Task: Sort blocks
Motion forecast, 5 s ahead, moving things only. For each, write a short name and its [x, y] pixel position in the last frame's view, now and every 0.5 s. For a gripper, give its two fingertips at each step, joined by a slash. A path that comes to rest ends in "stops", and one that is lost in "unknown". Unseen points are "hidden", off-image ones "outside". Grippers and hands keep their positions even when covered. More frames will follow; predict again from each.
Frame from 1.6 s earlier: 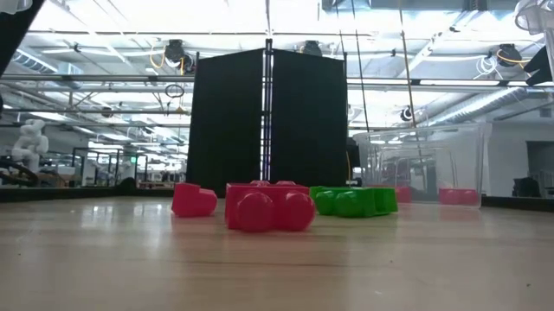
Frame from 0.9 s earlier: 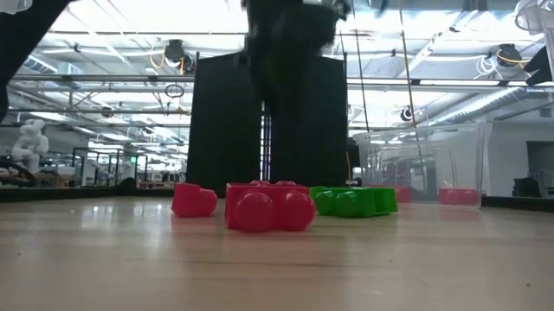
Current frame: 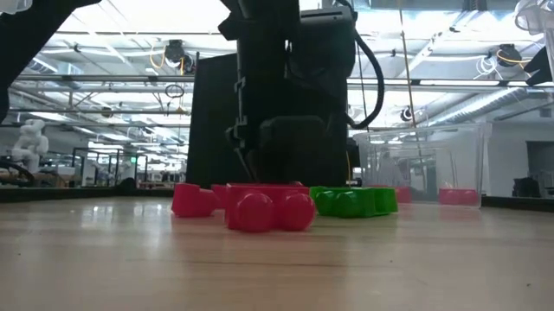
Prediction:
small red block: [282, 195] [316, 140] [349, 85] [373, 44] [364, 64] [369, 85] [373, 106] [397, 178] [430, 182] stops
long red block: [390, 194] [390, 194] [390, 194] [390, 194] [390, 194] [390, 194] [390, 194] [397, 195] [417, 195] stops
robot's left gripper: [266, 209]/[269, 211] [314, 145]/[317, 145] [386, 53]/[389, 52] [374, 46]/[376, 44] [366, 62]/[367, 60] [370, 90]/[372, 89] [372, 90]/[374, 88] [366, 95]/[374, 87] [324, 29]/[331, 20] [222, 74]/[230, 70] [216, 159]/[228, 158]
robot's right gripper: [526, 71]/[528, 83] [526, 72]/[528, 83] [526, 71]/[528, 83] [526, 73]/[527, 82] [524, 73]/[526, 82] [515, 92]/[517, 100] [514, 89]/[516, 97] [514, 89]/[515, 96] [515, 87]/[514, 95] [508, 80]/[508, 89] [501, 73]/[506, 87]

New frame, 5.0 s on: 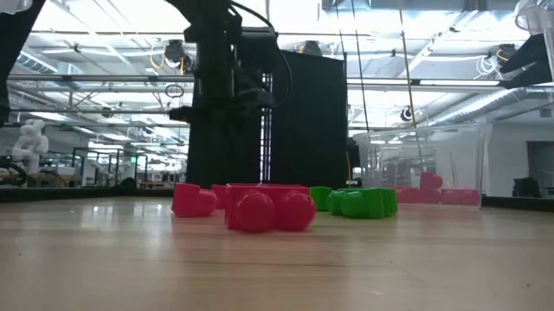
small red block: [227, 196] [228, 196] [229, 196] [247, 193] [269, 189] [318, 115] [354, 70] [369, 86] [365, 98] [369, 113] [370, 111]
robot's left gripper: [216, 159]/[228, 158] [223, 170]/[245, 166] [210, 209]/[244, 210] [228, 221]/[231, 221] [252, 201]/[252, 201] [313, 122]/[313, 122] [356, 70]/[356, 70] [378, 93]/[378, 93] [372, 103]/[372, 103] [375, 118]/[375, 118] [379, 118]/[380, 117]

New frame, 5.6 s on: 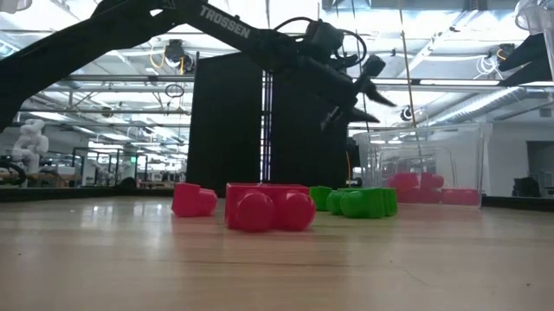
red rectangular block: [194, 200] [194, 200] [194, 200] [194, 200] [194, 200] [208, 200] [218, 200] [222, 200] [217, 200] [211, 200] [212, 200]
robot's left gripper: [380, 119]/[388, 111] [415, 30]/[419, 13] [275, 57]/[269, 44] [228, 96]/[216, 88] [191, 167]/[173, 166] [215, 179]/[198, 182] [254, 197]/[238, 202] [244, 203]/[234, 204] [238, 180]/[232, 177] [217, 174]/[209, 165] [223, 185]/[210, 173]

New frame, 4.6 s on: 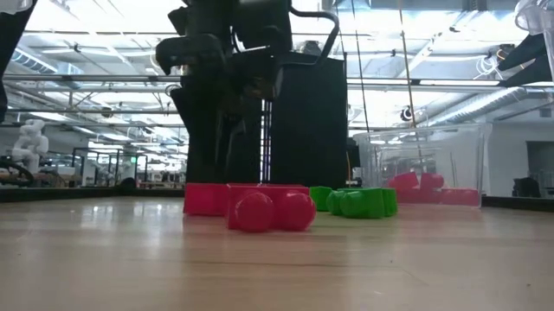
red rectangular block: [210, 200] [213, 200] [215, 200] [237, 181] [316, 101] [340, 67] [355, 74] [366, 84] [370, 100] [374, 108] [374, 129]
robot's left gripper: [217, 175]/[208, 164] [218, 200]/[204, 191] [217, 228]/[208, 231] [231, 206]/[231, 207] [319, 105]/[325, 103] [339, 74]/[345, 70] [380, 65]/[387, 60] [363, 90]/[370, 86] [372, 107]/[378, 101] [373, 113]/[379, 108] [372, 114]/[382, 105]

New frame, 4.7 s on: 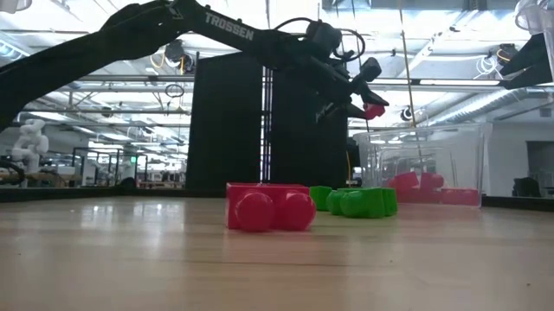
red rectangular block: [373, 110] [374, 141] [375, 173] [376, 186] stops
red two-stud block: [270, 207] [270, 207] [270, 207] [270, 207] [270, 207] [270, 207] [270, 207] [270, 207] [271, 209] [278, 205] [293, 200]
robot's left gripper: [373, 113]/[379, 108] [373, 112]/[383, 103] [400, 36]/[405, 20] [305, 96]/[303, 81] [310, 86]/[315, 68] [306, 100]/[321, 82] [281, 107]/[293, 91] [263, 153]/[277, 136] [276, 241]/[292, 235] [277, 247]/[278, 247] [332, 165]/[332, 165]

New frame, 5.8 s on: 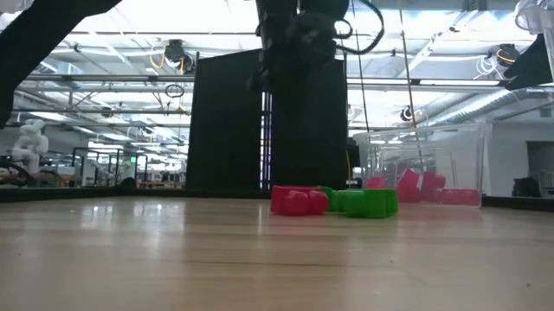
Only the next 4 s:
red two-stud block: [299, 200] [299, 200] [299, 200] [308, 200] [319, 155] [288, 171] [255, 198] stops
robot's left gripper: [291, 118]/[294, 116] [281, 158]/[306, 149] [286, 212]/[314, 215] [294, 229]/[296, 230] [313, 160]/[314, 160] [330, 130]/[330, 130] [306, 131]/[308, 130] [272, 140]/[272, 136] [262, 169]/[252, 169]

